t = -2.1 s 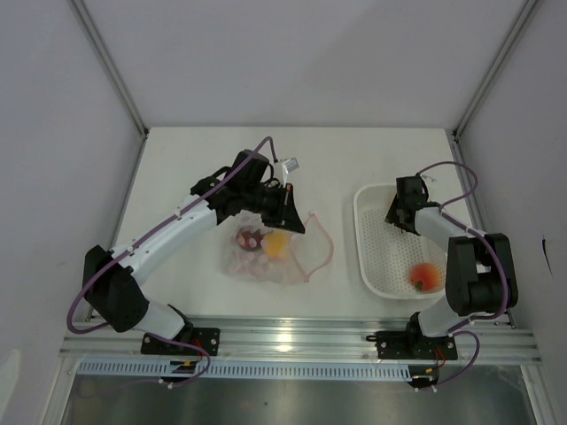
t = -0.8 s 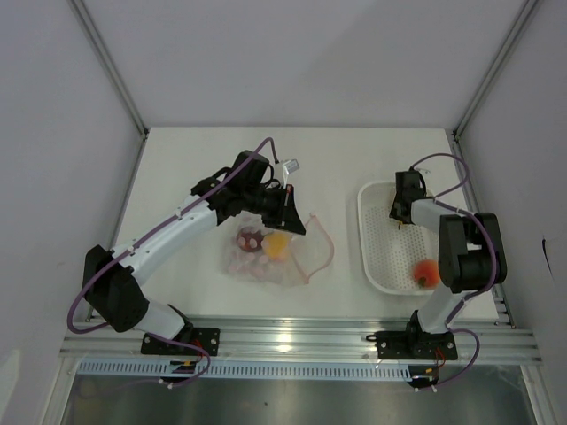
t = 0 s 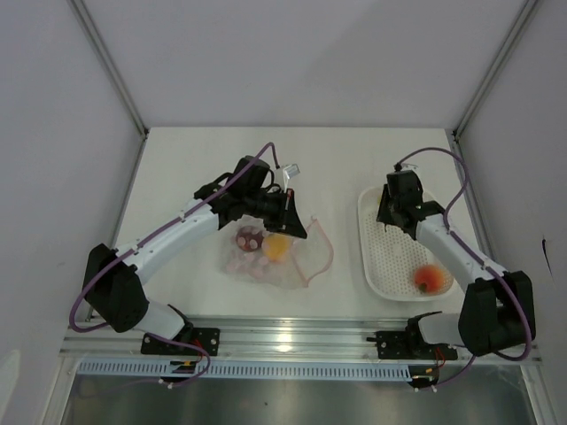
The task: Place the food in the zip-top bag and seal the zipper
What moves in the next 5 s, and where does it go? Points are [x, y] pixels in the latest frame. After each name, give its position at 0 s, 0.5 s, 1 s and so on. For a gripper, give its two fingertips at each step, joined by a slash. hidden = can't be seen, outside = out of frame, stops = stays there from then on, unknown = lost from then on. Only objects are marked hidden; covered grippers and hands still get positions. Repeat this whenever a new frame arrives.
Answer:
yellow pear: hidden [342, 225] [322, 247] [315, 244] [301, 253] [303, 255] [304, 257] stops
robot's right gripper: [382, 215]/[392, 216] [339, 240]/[347, 238] [322, 263]/[329, 260] [314, 252]/[324, 250] [313, 245]/[337, 241] [387, 216]/[416, 231] [430, 243]/[454, 268] [425, 259]/[448, 283] [424, 259]/[446, 284] [424, 265]/[441, 285] [421, 263]/[436, 281]

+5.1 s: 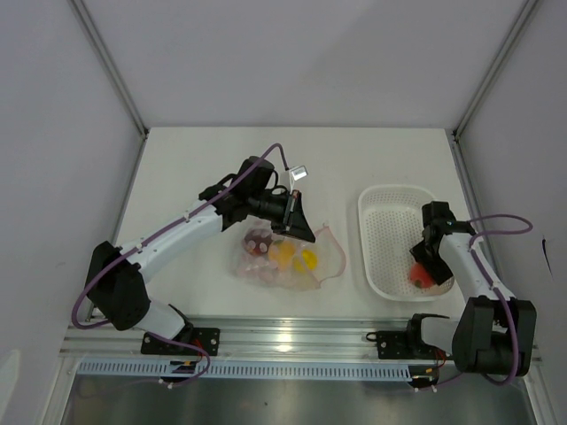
clear zip-top bag with pink zipper: [289, 254] [289, 254] [290, 252] [291, 250] [294, 249] [296, 247] [298, 246] [298, 246] [303, 249] [318, 255] [313, 253]
yellow pear: [305, 260] [305, 260] [306, 258] [307, 257] [307, 255] [307, 252] [309, 249] [308, 250] [313, 251] [329, 257] [320, 252]
red-orange peach: [423, 274] [412, 236] [372, 224] [341, 236] [324, 253] [319, 253] [323, 249] [322, 251] [319, 260] [319, 280] [308, 279]
orange fruit: [281, 252] [281, 252] [282, 252] [284, 251] [286, 251] [285, 250] [289, 248] [288, 249] [295, 256] [315, 272] [309, 271]
dark red fruit: [258, 242] [258, 242] [258, 242] [261, 242] [263, 242] [262, 241] [265, 241] [265, 242] [279, 248] [311, 259] [311, 259]
robot's left gripper: [315, 240]/[315, 240] [315, 240]/[315, 240] [316, 237]/[316, 237] [318, 231]/[318, 231] [318, 230]/[318, 230] [318, 225]/[318, 225] [320, 222]/[320, 222] [320, 223]/[320, 223] [319, 227]/[319, 227] [305, 241]/[305, 241] [304, 230]/[304, 230]
robot's right gripper: [421, 263]/[436, 281] [409, 225]/[428, 241] [362, 214]/[381, 223] [330, 231]/[349, 234] [316, 239]/[341, 241] [327, 237]/[354, 238] [350, 231]/[378, 239] [345, 244]/[352, 246] [339, 245]/[339, 245] [322, 249]/[322, 249] [320, 244]/[320, 244]

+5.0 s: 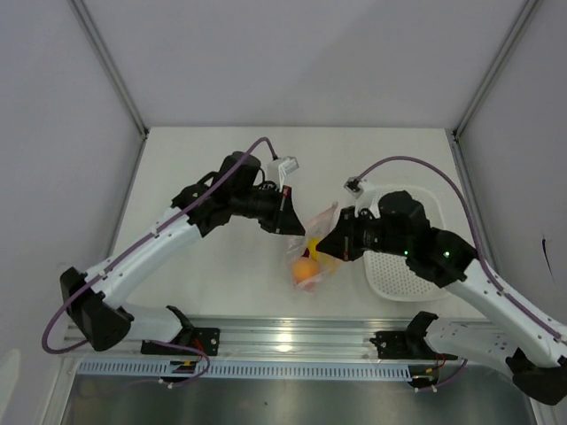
clear zip-top bag with pink zipper: [312, 251] [324, 269] [316, 262] [304, 267] [310, 277] [306, 286] [306, 284] stops
yellow pear: [320, 251] [322, 270] [308, 271] [295, 285] [301, 309] [302, 318] stops
red-orange peach: [307, 277] [314, 296] [303, 288] [289, 286] [291, 297] stops
orange fruit: [306, 269] [342, 291] [331, 282] [315, 278] [323, 298] [314, 312] [315, 308] [316, 310] stops
dark red fruit: [307, 257] [342, 281] [329, 273] [312, 267] [331, 289] [339, 314] stops
robot's left gripper: [304, 232]/[304, 232] [303, 229]/[303, 229] [304, 219]/[304, 219] [297, 243]/[297, 243] [304, 232]/[304, 232] [302, 240]/[302, 240] [304, 236]/[304, 236] stops
robot's right gripper: [316, 247]/[316, 247] [320, 251]/[320, 251] [313, 249]/[313, 249] [313, 264]/[313, 264] [304, 263]/[304, 263] [279, 262]/[293, 255] [298, 239]/[323, 224] [332, 246]/[347, 239] [329, 248]/[334, 240] [327, 251]/[330, 245] [328, 249]/[328, 249]

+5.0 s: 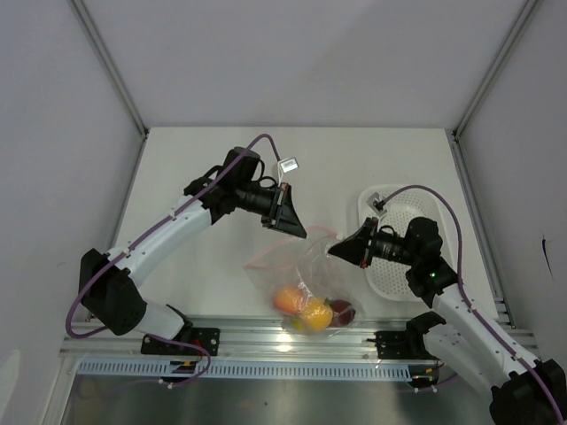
dark red fruit: [340, 313] [341, 306] [341, 302] stops
robot's left gripper: [306, 235]/[306, 235] [300, 236]/[305, 236] [288, 199]/[297, 209] [319, 214]/[326, 231] [324, 228]/[330, 239] [328, 234]/[332, 242] [331, 234]/[334, 238] stops

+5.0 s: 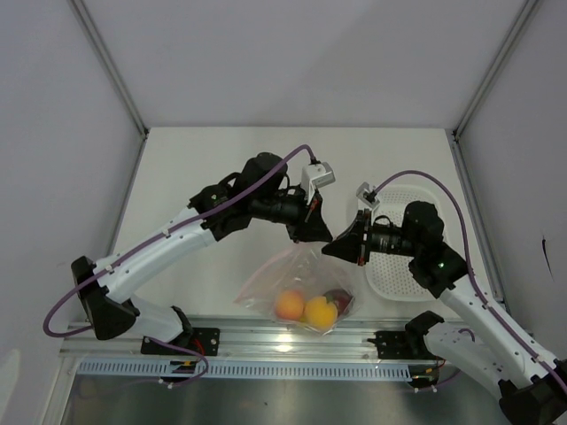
clear zip-top bag with pink zipper: [303, 287] [307, 287] [306, 290] [306, 290] [306, 290] [320, 274] [320, 253] [315, 249] [298, 248] [292, 240] [290, 229]
yellow pear: [309, 315] [314, 316] [315, 318] [315, 319] [315, 318] [317, 309] [318, 282] [311, 280] [294, 282] [283, 276] [280, 266]
red-orange peach: [290, 305] [296, 308] [296, 310] [295, 310] [295, 309] [298, 290] [301, 267] [296, 267] [282, 264] [275, 251] [272, 241]
orange fruit: [320, 313] [326, 312] [328, 314] [328, 315] [327, 314] [329, 298] [330, 273] [325, 275] [307, 275] [294, 263] [292, 246]
dark red fruit: [337, 302] [340, 299] [342, 301] [342, 301] [341, 301] [349, 294] [343, 265] [338, 266] [325, 273] [315, 274] [312, 264]
robot's left gripper: [331, 237]/[331, 237] [324, 238]/[324, 238] [320, 245]/[320, 245] [320, 247]/[320, 247] [319, 246]/[319, 246] [316, 239]/[316, 239] [296, 246]/[296, 246] [268, 248]/[268, 248] [244, 221]/[244, 221] [243, 200]/[268, 201] [219, 197]/[247, 200]
robot's right gripper: [322, 248]/[322, 248] [330, 241]/[330, 241] [320, 256]/[321, 250] [314, 259]/[314, 257] [314, 257]/[314, 257] [329, 229]/[329, 229] [343, 213]/[343, 213] [344, 210]/[344, 210] [314, 229]/[314, 229] [321, 201]/[321, 201] [310, 178]/[321, 181]

